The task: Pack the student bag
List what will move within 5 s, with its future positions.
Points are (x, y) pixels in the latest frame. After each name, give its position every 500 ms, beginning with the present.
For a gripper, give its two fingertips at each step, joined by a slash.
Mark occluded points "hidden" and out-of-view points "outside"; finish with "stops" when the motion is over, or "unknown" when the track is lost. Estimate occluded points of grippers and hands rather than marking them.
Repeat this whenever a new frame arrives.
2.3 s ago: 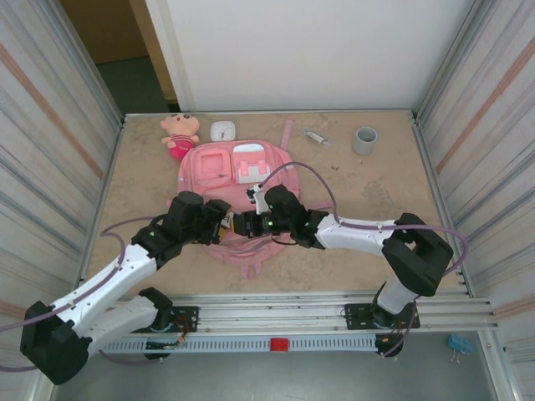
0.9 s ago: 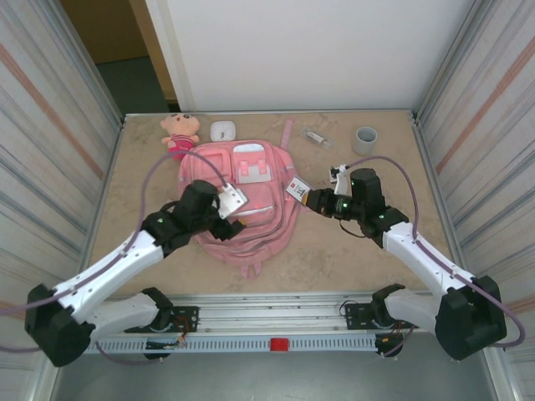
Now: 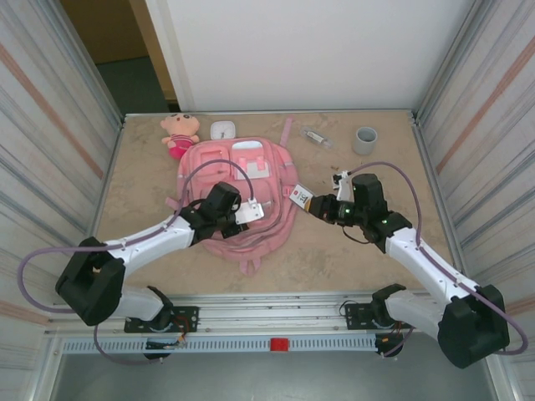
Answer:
pink backpack: (237, 199) (249, 208) (250, 209) (249, 208) (250, 206) (252, 205) (252, 201) (252, 201) (254, 198) (261, 194) (264, 195)
small white card box: (303, 198) (324, 196) (288, 211) (253, 225) (255, 218) (257, 220) hidden hidden hidden hidden hidden
robot's left gripper: (242, 206)/(246, 220) (257, 207)/(257, 207) (255, 193)/(256, 193) (255, 190)/(255, 190) (254, 188)/(254, 189) (266, 195)/(266, 195) (277, 209)/(291, 224) (225, 195)/(247, 202) (197, 218)/(219, 214) (203, 215)/(222, 214) (217, 211)/(229, 208)
robot's right gripper: (306, 206)/(308, 206) (327, 204)/(329, 205) (294, 234)/(296, 235) (254, 229)/(256, 230) (261, 215)/(270, 221) (301, 205)/(313, 211) (305, 218)/(321, 221) (271, 257)/(282, 233) (271, 254)/(272, 249) (293, 231)/(293, 229) (296, 234)/(296, 232)

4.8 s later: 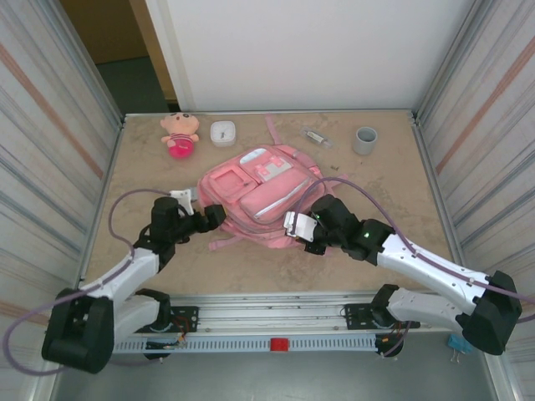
robot's left gripper: (210, 211)/(226, 208) (223, 212)/(232, 209) (225, 215)/(228, 215) (221, 216)/(221, 216) (240, 221)/(241, 222) (252, 226)/(253, 227) (251, 222)/(252, 223) (250, 222)/(251, 223) (249, 223)/(250, 223) (258, 232)/(258, 233) (266, 224)/(275, 234)
robot's right gripper: (295, 233)/(296, 231) (296, 233)/(296, 232) (296, 233)/(296, 231) (293, 231)/(294, 230) (284, 232)/(285, 230) (279, 228)/(279, 227) (283, 214)/(296, 209) (291, 206)/(301, 217) (289, 202)/(292, 208) (283, 205)/(283, 205) (278, 207)/(278, 208)

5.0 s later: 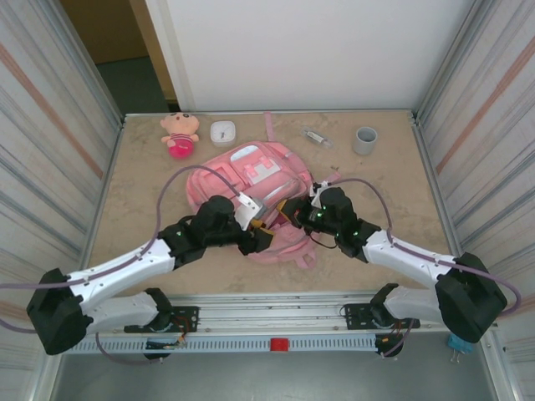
pink backpack: (255, 200) (256, 202) (257, 205) (257, 208) (257, 208) (257, 208) (259, 209) (259, 210) (258, 211) (254, 211) (249, 212)
robot's left gripper: (266, 225)/(275, 234) (247, 216)/(257, 240) (259, 224)/(262, 233) (262, 229)/(262, 230) (261, 228)/(261, 229) (260, 228)/(261, 228) (258, 224)/(259, 225) (266, 227)/(271, 245) (277, 239)/(277, 241) (255, 238)/(256, 241) (246, 236)/(251, 255)
robot's right gripper: (278, 207)/(278, 208) (285, 209)/(286, 210) (285, 212)/(286, 212) (289, 232)/(298, 230) (275, 242)/(283, 239) (278, 241)/(280, 241) (292, 228)/(293, 228) (287, 241)/(288, 240) (288, 240)/(288, 240) (297, 233)/(298, 233) (270, 248)/(271, 247)

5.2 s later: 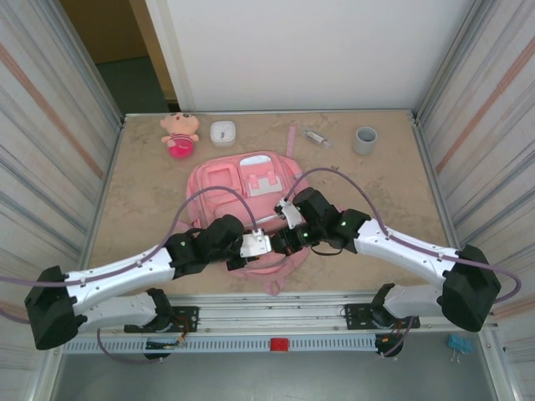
pink backpack: (247, 212) (246, 214) (243, 216) (242, 218) (242, 221) stops
robot's left gripper: (257, 239)/(259, 249) (251, 237)/(252, 238) (247, 231)/(253, 250) (266, 237)/(266, 239) (253, 242)/(254, 244) (250, 239)/(252, 249) (240, 224)/(248, 247) (244, 236)/(245, 240) (242, 235)/(242, 235) stops
robot's right gripper: (269, 247)/(270, 247) (285, 232)/(286, 232) (276, 243)/(277, 243) (277, 241)/(278, 241) (290, 221)/(291, 221) (289, 209)/(295, 209) (298, 213)/(310, 209) (283, 231)/(293, 222) (269, 228)/(276, 219) (267, 229)/(271, 222) (269, 231)/(270, 228)

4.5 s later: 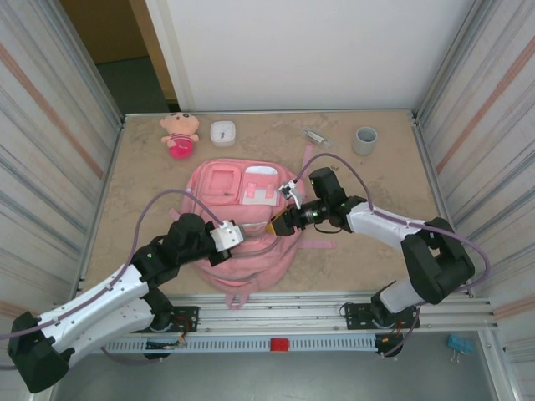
robot's left gripper: (241, 234)/(241, 234) (241, 231)/(241, 231) (241, 230)/(241, 231) (239, 228)/(239, 228) (237, 227)/(238, 227) (238, 223)/(238, 224) (242, 221)/(243, 221) (247, 219)/(247, 220) (247, 228)/(248, 228) (247, 227)/(249, 232) (243, 219)/(253, 228)
robot's right gripper: (267, 229)/(271, 222) (269, 231)/(270, 228) (267, 228)/(270, 225) (268, 225)/(268, 225) (261, 232)/(261, 232) (268, 225)/(268, 224) (262, 228)/(263, 228) (248, 234)/(256, 231) (260, 215)/(271, 219) (261, 213)/(263, 215) (261, 213)/(262, 214)

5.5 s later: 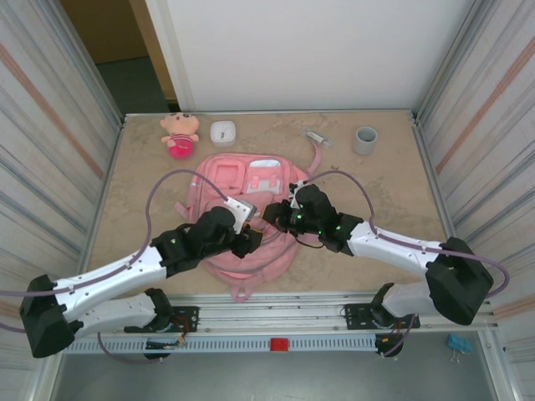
pink backpack: (247, 216) (246, 216) (245, 215) (245, 215) (244, 215) (243, 215) (246, 214) (249, 213) (251, 215) (255, 220) (259, 224)
robot's left gripper: (250, 226)/(261, 233) (251, 228)/(263, 234) (235, 233)/(250, 237) (230, 235)/(246, 240) (241, 231)/(255, 235) (241, 230)/(245, 231) (229, 231)/(229, 231) (227, 233)/(228, 233) (229, 233)/(230, 233) (224, 234)/(225, 234) (211, 229)/(212, 229)
robot's right gripper: (261, 214)/(262, 215) (262, 215)/(264, 216) (260, 211)/(262, 212) (250, 209)/(252, 211) (249, 210)/(250, 211) (247, 211)/(249, 212) (264, 203)/(265, 204) (269, 192)/(283, 189) (250, 232)/(256, 212) (248, 227)/(248, 226) (265, 227)/(265, 225)

